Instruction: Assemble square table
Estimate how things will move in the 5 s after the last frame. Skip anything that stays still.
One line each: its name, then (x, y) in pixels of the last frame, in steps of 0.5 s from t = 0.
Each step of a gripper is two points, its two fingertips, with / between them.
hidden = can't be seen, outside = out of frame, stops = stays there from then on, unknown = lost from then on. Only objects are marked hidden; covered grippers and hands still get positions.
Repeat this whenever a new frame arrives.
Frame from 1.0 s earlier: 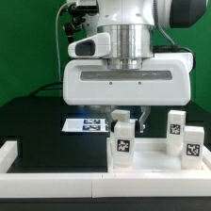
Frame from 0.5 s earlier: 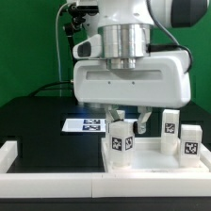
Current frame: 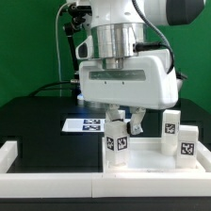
white table leg with tags: (117, 144) (118, 145) (119, 146) (119, 146) (119, 147) (118, 147) (119, 144) (118, 147) (117, 147) (118, 147) (120, 147)
gripper: (120, 130)/(131, 132) (132, 134)/(132, 136) (130, 133)/(144, 137) (122, 133)/(148, 137) (103, 138)/(141, 141) (112, 139)/(129, 141) (117, 139)/(124, 142) (120, 136)/(120, 138) (118, 139)/(141, 143) (105, 141)/(142, 144) (115, 142)/(130, 145)

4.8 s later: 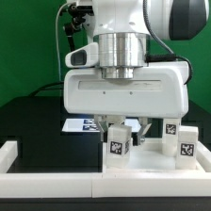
white table leg with tags: (119, 147) (122, 147) (125, 146) (128, 145) (128, 145) (129, 145) (129, 145) (131, 146) (128, 147) stops
white square tabletop with attached legs: (152, 156) (155, 156) (158, 154) (159, 153) (159, 153) (159, 153) (159, 153) (162, 155) (161, 156) stops
gripper: (109, 142)/(136, 145) (117, 142)/(129, 145) (127, 139)/(127, 145) (128, 137)/(133, 146) (120, 139)/(146, 147) (115, 140)/(148, 142) (123, 140)/(138, 142) (134, 139)/(136, 144) (134, 140)/(130, 145) (135, 138)/(129, 147) (148, 102)/(141, 107)

